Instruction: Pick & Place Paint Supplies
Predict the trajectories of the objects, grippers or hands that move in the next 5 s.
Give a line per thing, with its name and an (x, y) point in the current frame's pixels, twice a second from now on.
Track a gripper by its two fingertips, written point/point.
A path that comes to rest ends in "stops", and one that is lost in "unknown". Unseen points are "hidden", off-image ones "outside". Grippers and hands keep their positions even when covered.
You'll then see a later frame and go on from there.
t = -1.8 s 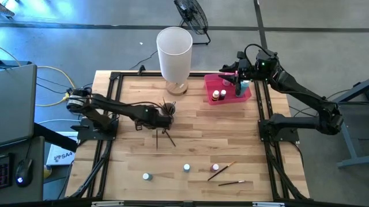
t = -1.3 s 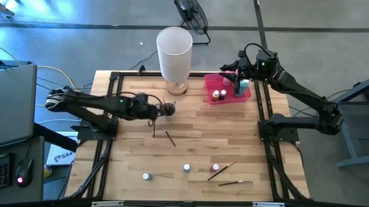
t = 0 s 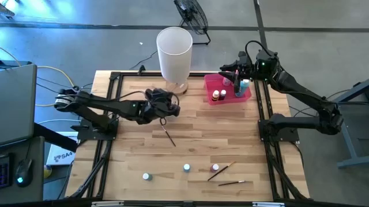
robot's left gripper: (173, 93)/(173, 93) (175, 95)/(175, 95) (176, 98)/(176, 98) (176, 100)/(177, 100) (175, 93)/(180, 96) (174, 94)/(179, 98) (162, 100)/(164, 102) (158, 112)/(159, 113) (163, 130)/(164, 130) (168, 131)/(170, 131) (163, 119)/(164, 120)
robot's right gripper: (219, 72)/(219, 69) (219, 72)/(219, 69) (219, 72)/(219, 69) (219, 72)/(219, 69) (219, 73)/(219, 69) (219, 75)/(219, 72) (213, 83)/(213, 79) (205, 85)/(206, 82) (205, 85)/(206, 81) (206, 88)/(207, 84) (209, 91)/(209, 88)

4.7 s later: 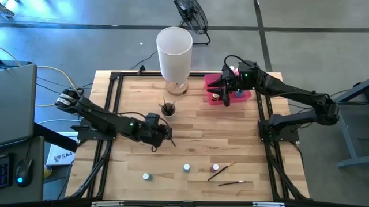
robot's left gripper: (167, 127)/(169, 127) (159, 115)/(160, 117) (156, 111)/(157, 113) stops
robot's right gripper: (207, 90)/(207, 86) (209, 90)/(210, 87) (207, 102)/(208, 98) (217, 107)/(218, 106) (219, 108)/(219, 108) (213, 109)/(213, 109) (213, 104)/(213, 104) (212, 100)/(212, 100) (209, 107)/(209, 107) (225, 111)/(225, 111) (225, 117)/(225, 117)

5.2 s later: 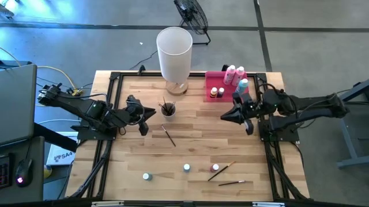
robot's right gripper: (221, 118)/(221, 118) (217, 136)/(217, 136) (215, 156)/(215, 156) (218, 166)/(218, 166) (216, 160)/(216, 158) (214, 162)/(213, 153) (213, 170)/(212, 161) (215, 170)/(214, 161) stops

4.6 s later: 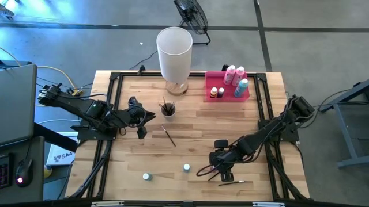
small magenta paint bottle: (214, 168) (214, 168) (214, 168) (214, 168) (213, 164) (211, 148) (211, 124) (211, 107) (211, 95) (211, 82) (211, 79)
robot's left gripper: (155, 114)/(156, 116) (155, 114)/(156, 116) (155, 114)/(156, 116) (155, 114)/(156, 116) (155, 114)/(155, 116) (154, 114)/(155, 116) (152, 115)/(153, 116) (150, 112)/(151, 113) (150, 109)/(150, 111) stops
robot's right gripper: (216, 169)/(215, 162) (216, 168)/(215, 163) (216, 168)/(215, 163) (216, 168)/(215, 163) (215, 167)/(215, 162) (213, 149)/(214, 144) (214, 124)/(215, 120) (214, 102)/(217, 99) (216, 81)/(219, 79) (214, 78)/(217, 76) (213, 76)/(217, 74)

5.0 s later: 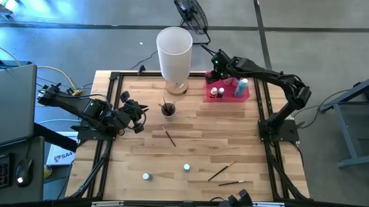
small magenta paint bottle: (211, 79) (212, 82) (211, 83) stops
robot's right gripper: (213, 76)/(217, 74) (211, 79)/(214, 77) (210, 79)/(214, 78) (210, 82)/(214, 80) (210, 84)/(214, 83) (209, 85)/(214, 82) (210, 80)/(216, 77) (208, 76)/(214, 73) (206, 80)/(210, 76) (206, 91)/(207, 88) (206, 103)/(206, 103)

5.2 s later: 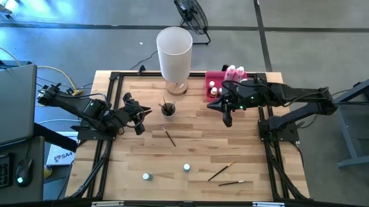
robot's left gripper: (151, 109)/(151, 110) (147, 109)/(147, 111) (141, 120)/(141, 122) (138, 130)/(138, 132) (141, 137)/(141, 140) (142, 140)/(142, 142) (142, 141)/(142, 143) (142, 141)/(142, 143) (141, 142)/(141, 144) (141, 141)/(141, 144) (142, 145)/(141, 147)
robot's right gripper: (207, 106)/(207, 106) (210, 107)/(210, 107) (202, 116)/(202, 116) (198, 122)/(198, 122) (200, 133)/(200, 133) (200, 137)/(200, 136) (200, 139)/(200, 139) (195, 138)/(195, 138) (188, 139)/(188, 139) (180, 152)/(180, 152) (174, 160)/(174, 160)

